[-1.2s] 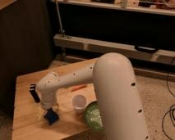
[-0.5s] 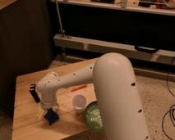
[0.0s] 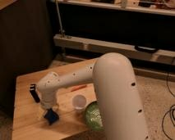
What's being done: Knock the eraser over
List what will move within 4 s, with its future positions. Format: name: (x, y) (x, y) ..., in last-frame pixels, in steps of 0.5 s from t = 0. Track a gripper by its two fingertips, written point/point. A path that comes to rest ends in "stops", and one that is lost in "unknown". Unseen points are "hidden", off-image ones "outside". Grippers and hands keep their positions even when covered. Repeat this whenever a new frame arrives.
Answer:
black eraser with printed sleeve: (35, 93) (35, 93) (35, 93) (35, 93) (35, 93) (35, 93) (35, 93) (32, 95) (28, 96)
robot's right gripper: (39, 120)/(55, 107) (39, 120)/(55, 107) (39, 120)/(55, 107) (44, 111)/(59, 97) (53, 92)/(61, 84) (57, 83)/(58, 82) (47, 86)/(47, 85) (36, 87)/(36, 87) (24, 88)/(24, 87)

